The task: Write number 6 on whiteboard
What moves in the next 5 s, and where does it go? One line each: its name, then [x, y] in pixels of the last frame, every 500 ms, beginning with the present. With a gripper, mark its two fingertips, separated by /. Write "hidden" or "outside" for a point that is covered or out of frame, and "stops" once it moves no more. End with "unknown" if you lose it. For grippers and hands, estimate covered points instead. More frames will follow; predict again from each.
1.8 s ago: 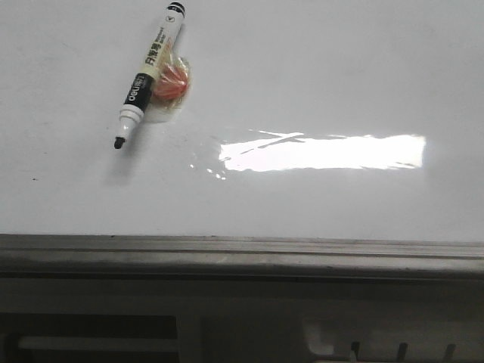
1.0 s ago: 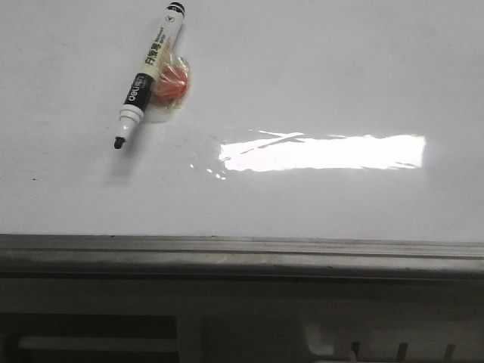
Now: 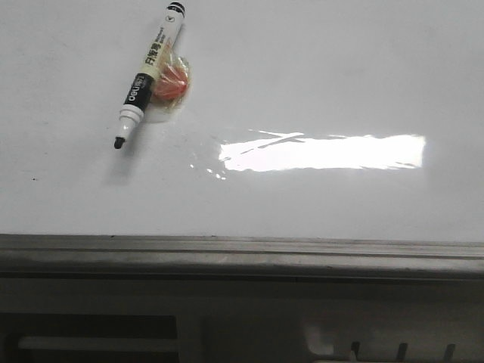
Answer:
whiteboard marker with taped red magnet: [150, 75] [150, 75] [150, 75] [150, 75] [148, 95] [145, 128] [152, 160] [165, 158] [172, 140] [175, 130] [171, 137]
left gripper: outside outside outside [174, 89]/[125, 98] [155, 128]/[119, 121] [123, 193]/[110, 158] [117, 244]/[115, 188] [130, 247]/[128, 185] [141, 228]/[138, 169] [145, 219]/[142, 163] [142, 228]/[140, 170]
right gripper: outside outside outside outside outside outside [467, 79]/[440, 34] [452, 68]/[427, 27] [327, 91]/[321, 55] [202, 100]/[223, 87] [188, 103]/[214, 96]

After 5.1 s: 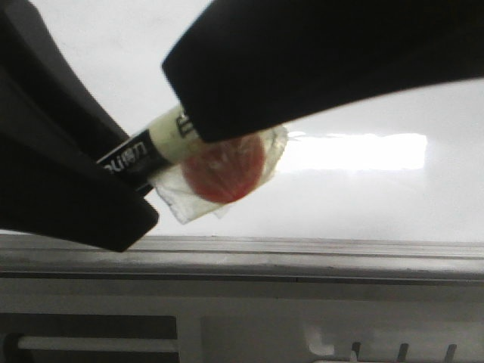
whiteboard marker with taped red magnet: [170, 139] [165, 144] [266, 88] [367, 33] [455, 0] [292, 0] [351, 11] [365, 26] [337, 66] [364, 111] [341, 73]
right gripper: [185, 106]/[212, 98] [185, 135]/[204, 106] outside outside outside outside [373, 11]/[366, 0] [378, 24]/[371, 9] [351, 65]/[342, 48] [380, 110]/[368, 90] [354, 70]/[344, 51]

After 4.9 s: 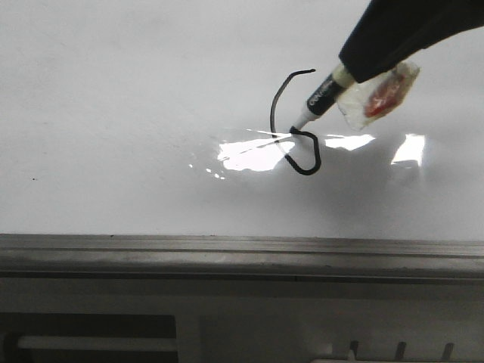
whiteboard marker with taped red magnet: [343, 76] [333, 58] [365, 116] [337, 157] [309, 198] [281, 239] [281, 247] [281, 256] [204, 180] [171, 120] [193, 99]
left gripper: outside outside [11, 219]/[54, 125] [115, 263]/[121, 163] [218, 308]/[187, 200] [321, 352]/[253, 238] [327, 354]/[259, 242] [333, 355]/[265, 246] [235, 241]/[184, 194] [189, 156]/[150, 150] [210, 131]/[173, 132]
right gripper: [355, 74]/[346, 55] [346, 53]/[337, 33] [408, 112]/[380, 76] [391, 157]/[354, 110] [373, 201]/[329, 144] [355, 246]/[304, 178] [344, 266]/[304, 185] [333, 286]/[304, 193] outside outside outside

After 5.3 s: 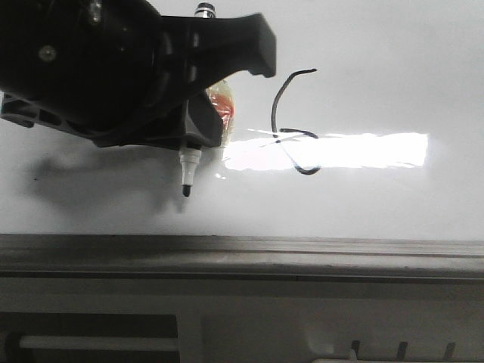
left gripper: [215, 130]/[177, 132] [239, 126]/[169, 135] [268, 115]/[163, 132] outside outside outside outside outside outside outside outside

